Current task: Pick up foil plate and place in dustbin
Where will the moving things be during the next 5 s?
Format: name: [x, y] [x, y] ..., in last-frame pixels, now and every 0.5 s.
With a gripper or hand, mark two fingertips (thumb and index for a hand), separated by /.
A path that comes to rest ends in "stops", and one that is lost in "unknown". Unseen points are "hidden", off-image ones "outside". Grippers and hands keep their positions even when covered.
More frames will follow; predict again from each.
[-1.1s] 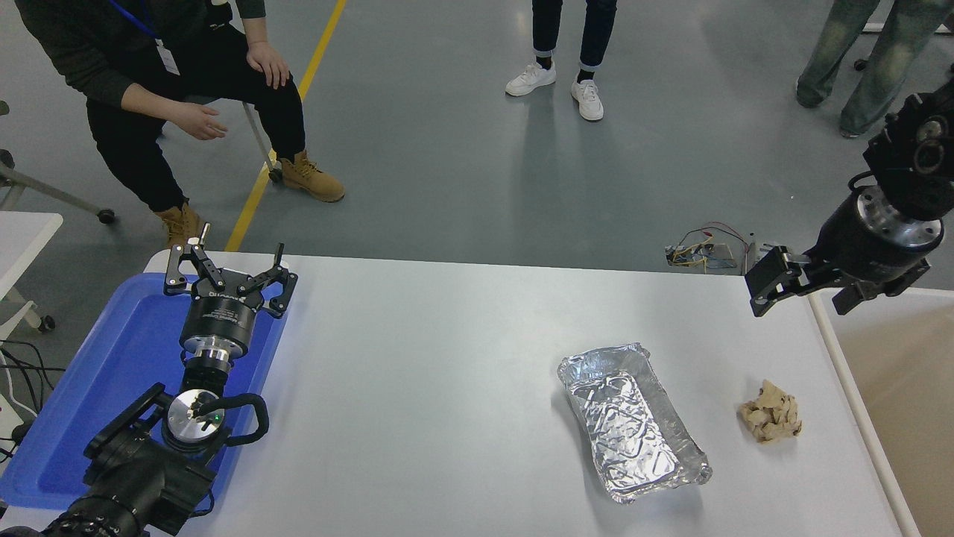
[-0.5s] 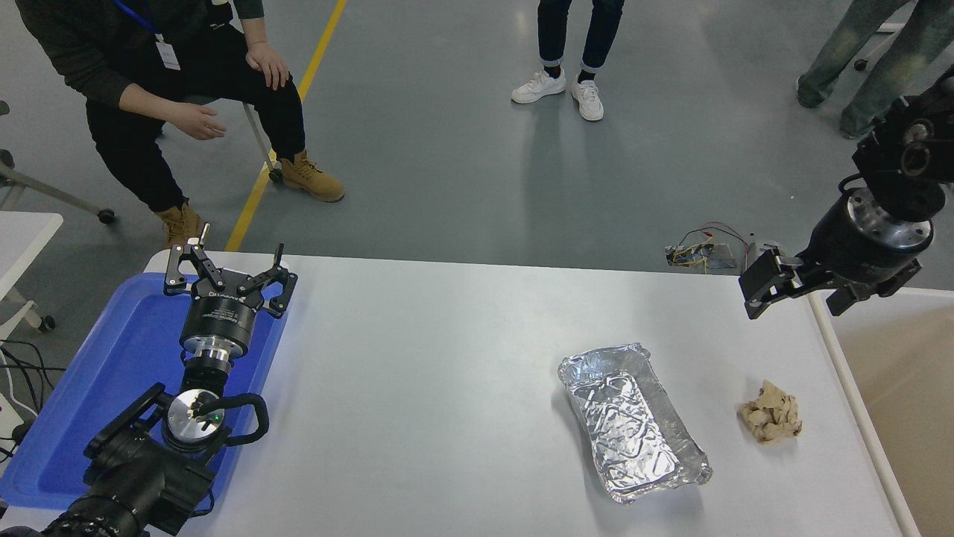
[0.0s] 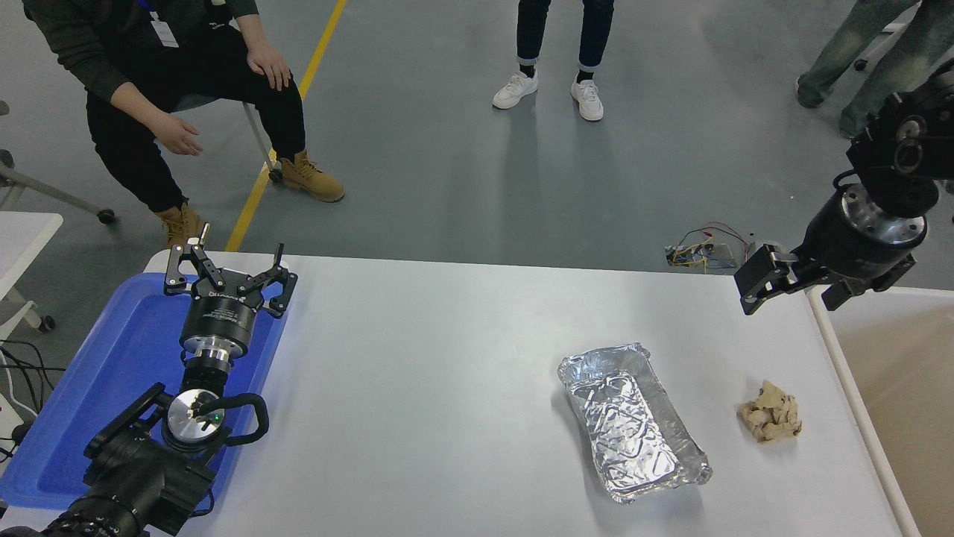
foil tray: [632, 422] [632, 422] [632, 422] [632, 422] [632, 422] [632, 422] [634, 421] [631, 419] [636, 398] [667, 350] [706, 290]
left hand: [198, 133]/[201, 151] [148, 110]/[144, 129] [129, 94]/[127, 114] [129, 94]/[135, 114] [134, 100]/[142, 120] [138, 103]/[147, 123] stops
right hand: [253, 66]/[273, 87] [243, 77]/[259, 93] [200, 95]/[210, 108] [168, 104]/[175, 119] [164, 109]/[170, 124] [165, 112]/[171, 128] stops
robot's right gripper: [751, 304]/[827, 302] [728, 298]/[802, 292] [711, 275]/[783, 274] [687, 330]/[752, 326] [657, 372]/[713, 360] [646, 400]/[694, 391] [659, 411]/[684, 407] [663, 410]/[663, 410] [658, 390]/[658, 390] [702, 341]/[702, 341] [747, 277]/[747, 277]

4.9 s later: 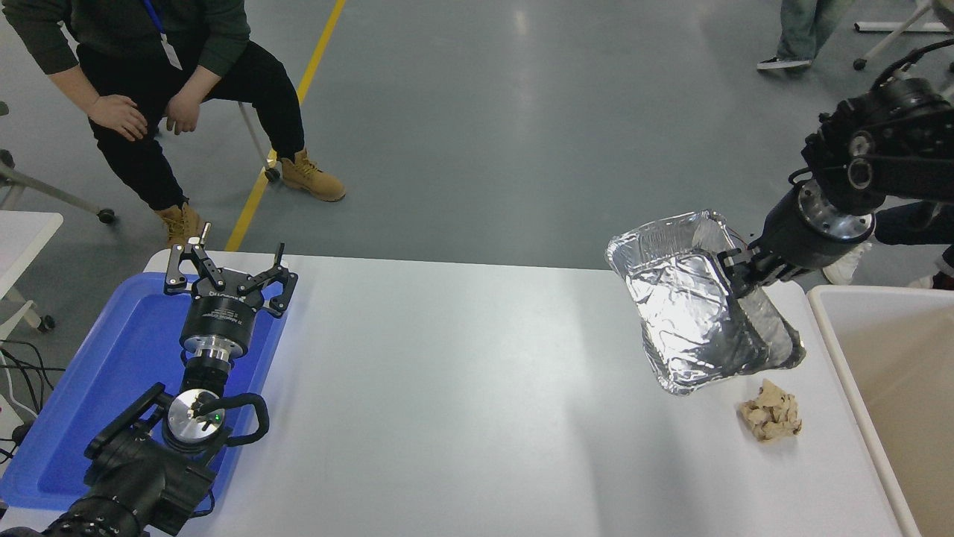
foil tray: [702, 301] [723, 244] [763, 230] [891, 247] [938, 306] [935, 358] [926, 380] [924, 383] hidden hidden hidden
right hand: [167, 116]/[171, 131] [167, 116]/[171, 131] [167, 116]/[171, 131] [167, 116]/[171, 131] [166, 115]/[170, 130] [163, 110]/[169, 125] [86, 12]/[75, 28] outside outside outside outside
robot's right gripper: [740, 293]/[740, 293] [762, 226]/[762, 226] [813, 211]/[813, 211] outside outside outside outside outside outside [892, 222]/outside [803, 181]/[876, 190]

